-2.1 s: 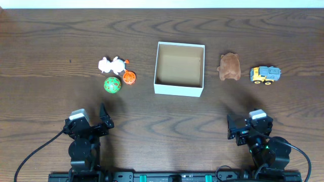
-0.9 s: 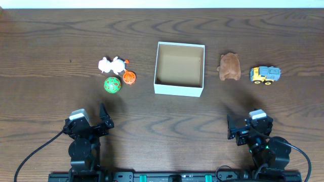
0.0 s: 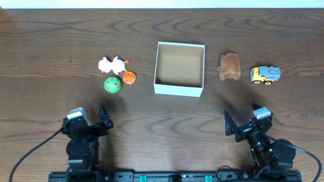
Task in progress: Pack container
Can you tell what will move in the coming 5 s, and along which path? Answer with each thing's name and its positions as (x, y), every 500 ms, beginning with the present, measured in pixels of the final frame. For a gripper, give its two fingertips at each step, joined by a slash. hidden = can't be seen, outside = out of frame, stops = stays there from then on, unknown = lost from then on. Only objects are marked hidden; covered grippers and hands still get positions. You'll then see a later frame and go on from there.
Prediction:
brown plush animal: (229, 67) (229, 67) (229, 67) (229, 67) (229, 67) (226, 59) (214, 49) (192, 54) (171, 60) (170, 63) (169, 66)
robot's left gripper: (76, 112)/(101, 104) (68, 91)/(96, 84) (60, 76)/(87, 68) (58, 80)/(86, 72) stops
robot's right gripper: (226, 110)/(251, 102) (231, 86)/(255, 83) (231, 57)/(254, 57) (222, 59)/(246, 59) (219, 71)/(238, 71) (229, 72)/(231, 72) (194, 37)/(197, 37) (168, 57)/(172, 58) (167, 63)/(172, 64) (161, 62)/(177, 64) (163, 50)/(187, 52)

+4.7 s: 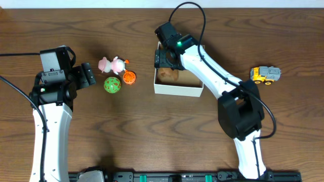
yellow and grey toy truck: (265, 75) (265, 75) (265, 75) (265, 75) (265, 75) (265, 75) (265, 75) (263, 77) (252, 75) (243, 73) (244, 73)
robot's right gripper: (159, 62)/(179, 64) (193, 35)/(220, 42) (270, 53)/(291, 68) (265, 67)/(282, 84) (264, 60)/(273, 82) (262, 63)/(269, 85) (269, 66)/(274, 85) (264, 73)/(269, 90) (254, 70)/(263, 84) (233, 71)/(251, 79) (237, 64)/(253, 73)

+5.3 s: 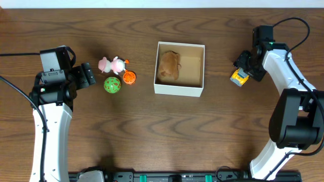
yellow and grey toy truck: (244, 73) (244, 73) (244, 73) (244, 74) (236, 70) (217, 62) (201, 55) hidden hidden (192, 62) (191, 65)
robot's right gripper: (239, 66)/(253, 75) (240, 66)/(253, 76) (241, 65)/(252, 74) (241, 67)/(251, 75) (242, 67)/(251, 74) (234, 51)/(246, 55) (187, 52)/(199, 46) (181, 62)/(189, 53) (187, 63)/(190, 52) (189, 63)/(192, 52) (188, 70)/(193, 55)

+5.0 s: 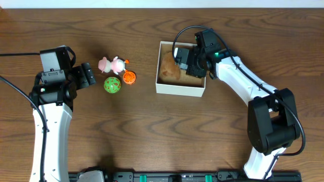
pink toy duck: (113, 65) (113, 65) (113, 65) (113, 65) (113, 65) (113, 65) (112, 65) (128, 63) (155, 60) (172, 69) (172, 76)
robot's left gripper: (58, 80)/(86, 72) (58, 80)/(86, 72) (58, 79)/(85, 70) (66, 73)/(91, 62) (88, 62)/(109, 56) (93, 67)/(110, 63) (101, 68)/(109, 67) (99, 57)/(100, 57) (144, 54)/(146, 54) (166, 68)/(167, 67) (162, 76)/(170, 74)
robot's right gripper: (188, 70)/(193, 55) (188, 60)/(196, 35) (230, 43)/(254, 43) (253, 60)/(272, 74) (252, 61)/(272, 76) (254, 63)/(273, 78) stops

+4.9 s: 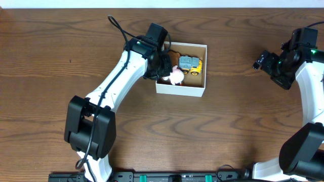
green patterned ball: hidden hidden hidden hidden (112, 85) (112, 85) (111, 86) (111, 86) hidden (191, 81) (193, 82)
robot's left gripper: (163, 75)/(168, 73) (161, 77)/(171, 74) (161, 77)/(174, 74) (141, 72)/(156, 69) (98, 76)/(115, 74) (102, 84)/(118, 83) (105, 86)/(114, 85) (108, 79)/(117, 78) (163, 55)/(171, 57) (188, 74)/(195, 77) (187, 75)/(204, 85)

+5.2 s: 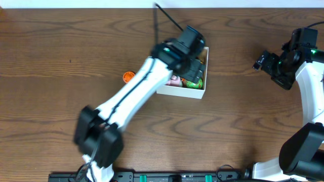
orange round toy: (129, 77) (129, 77) (129, 77) (129, 77) (128, 77) (127, 76) (126, 75) hidden hidden hidden (183, 74)
robot's left gripper: (181, 66)/(199, 75) (107, 57)/(132, 58) (114, 73)/(134, 73) (119, 78)/(139, 78) (124, 79)/(138, 79) (125, 79)/(136, 79) (120, 74)/(132, 75) (161, 48)/(174, 53) (175, 70)/(185, 75) (169, 67)/(188, 78) (96, 50)/(129, 54)
robot's right gripper: (255, 65)/(275, 80) (255, 66)/(275, 80) (255, 66)/(275, 80) (255, 66)/(275, 80) (255, 66)/(275, 80) (255, 66)/(275, 80) (255, 66)/(275, 81) (255, 66)/(275, 81) (255, 66)/(275, 81) (255, 66)/(275, 80) (245, 52)/(267, 61)

